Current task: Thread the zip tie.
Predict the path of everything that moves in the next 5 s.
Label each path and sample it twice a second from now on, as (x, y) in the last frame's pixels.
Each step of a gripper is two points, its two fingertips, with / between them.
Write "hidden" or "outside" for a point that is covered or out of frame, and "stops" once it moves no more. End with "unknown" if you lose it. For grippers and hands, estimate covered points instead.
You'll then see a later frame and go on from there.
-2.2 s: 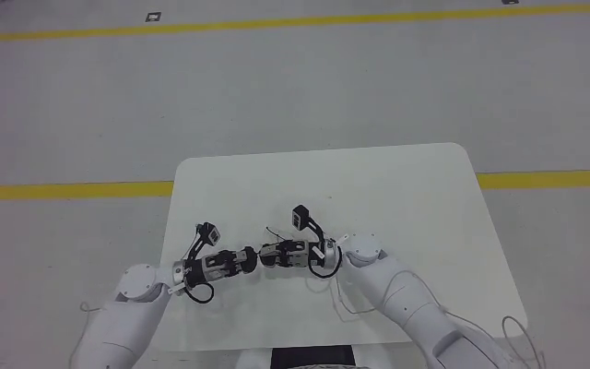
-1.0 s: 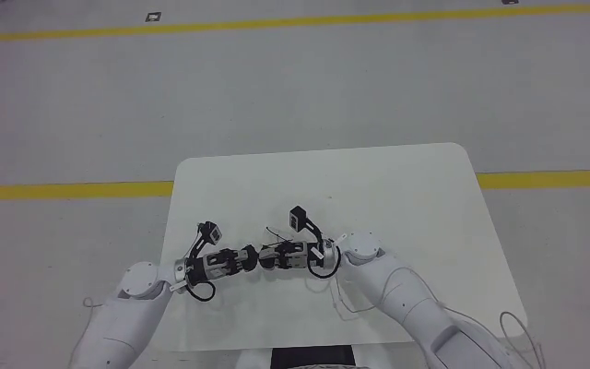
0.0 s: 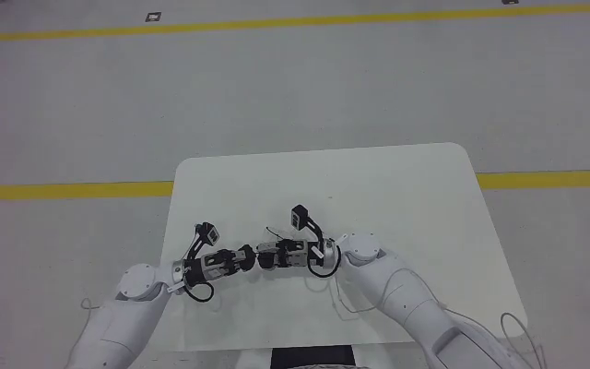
black zip tie: (243, 256) (237, 255) (222, 250) (214, 249) stops
left gripper: (253, 254)/(254, 256) (247, 252)/(248, 255) (232, 248)/(233, 250) (223, 246)/(224, 249) stops
right gripper: (255, 249)/(258, 261) (268, 230)/(272, 251) (270, 226)/(275, 249) (263, 228)/(275, 247) (254, 241)/(272, 246) (253, 242)/(271, 243) (250, 253)/(269, 249) (248, 257)/(268, 251) stops

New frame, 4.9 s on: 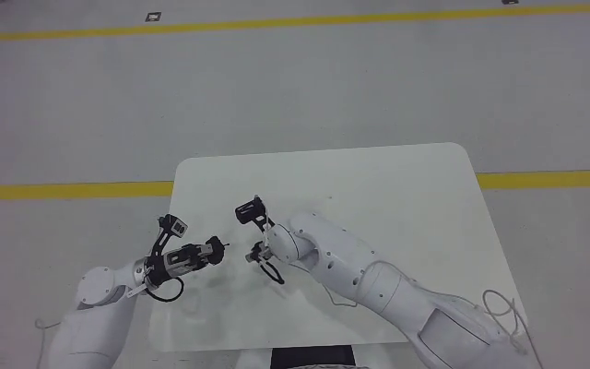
right gripper: (247, 258)/(269, 250) (258, 255)/(279, 246) (261, 256)/(282, 246) (262, 256)/(283, 246) (262, 256)/(282, 246) (263, 256)/(283, 246) (264, 255)/(284, 246) (266, 254)/(282, 247) (269, 254)/(279, 249) (271, 253)/(275, 251) (271, 252)/(274, 251)

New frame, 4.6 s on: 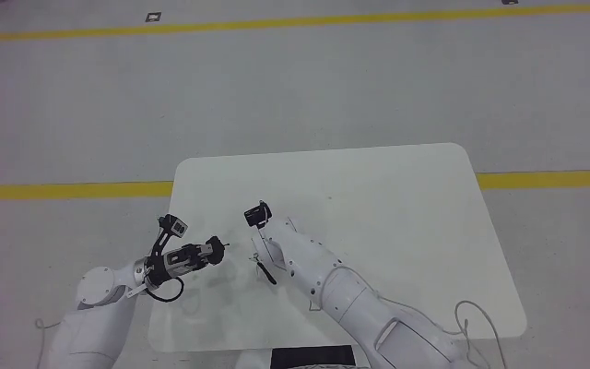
black zip tie: hidden hidden (272, 249) (272, 247) (269, 243) (269, 243) (264, 218) (261, 213) (264, 204) stops
right gripper: (272, 253)/(275, 252) (271, 251)/(273, 251) (270, 249)/(273, 248) (269, 241)/(272, 241) (267, 236)/(270, 238) (267, 236)/(270, 238) (264, 211)/(265, 213) (263, 205)/(265, 207) (267, 197)/(269, 199) stops

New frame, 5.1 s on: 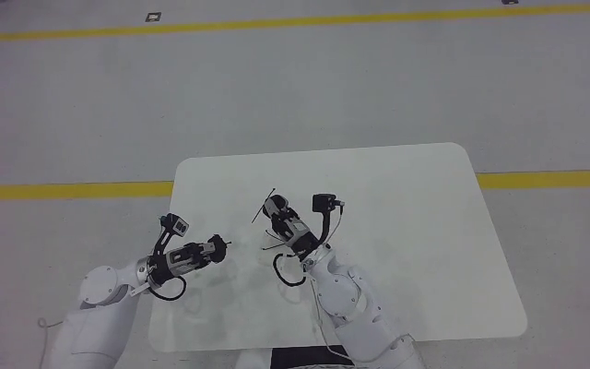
black zip tie: (214, 247) (217, 236) stops
black zip tie: (263, 205) (258, 206) (256, 206) (253, 206) (248, 207) (247, 206) (244, 205) stops
left gripper: (224, 244)/(225, 247) (227, 232)/(228, 235) (226, 229)/(227, 232) stops
right gripper: (266, 199)/(268, 201) (262, 200)/(264, 201) (260, 200)/(262, 201) (257, 200)/(258, 201) (252, 201)/(254, 202) (250, 201)/(252, 202) (248, 200)/(250, 201) stops

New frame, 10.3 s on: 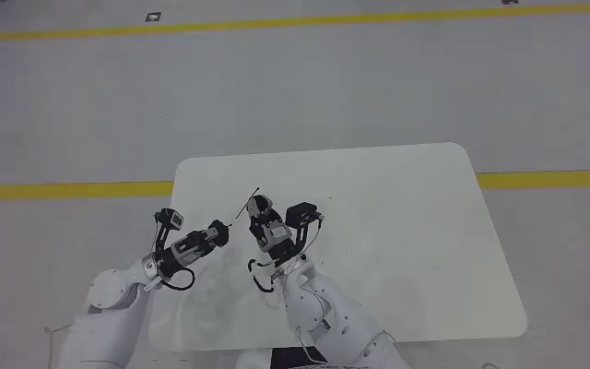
black zip tie: (216, 232) (216, 232) (216, 232) (213, 230) (201, 221) stops
black zip tie: (247, 203) (247, 203) (247, 203) (247, 203) (247, 203) (247, 203) (247, 203) (247, 203) (244, 199) (227, 199) (222, 199)
left gripper: (225, 228)/(226, 231) (225, 228)/(226, 231) (225, 228)/(226, 231) (222, 225)/(223, 228) (210, 216)/(211, 218) stops
right gripper: (251, 197)/(253, 198) (251, 197)/(253, 198) (251, 197)/(253, 198) (251, 197)/(253, 198) (251, 197)/(253, 198) (251, 197)/(253, 198) (251, 197)/(253, 198) (251, 197)/(253, 198) (247, 193)/(249, 195) (230, 193)/(232, 194) (225, 192)/(227, 194)

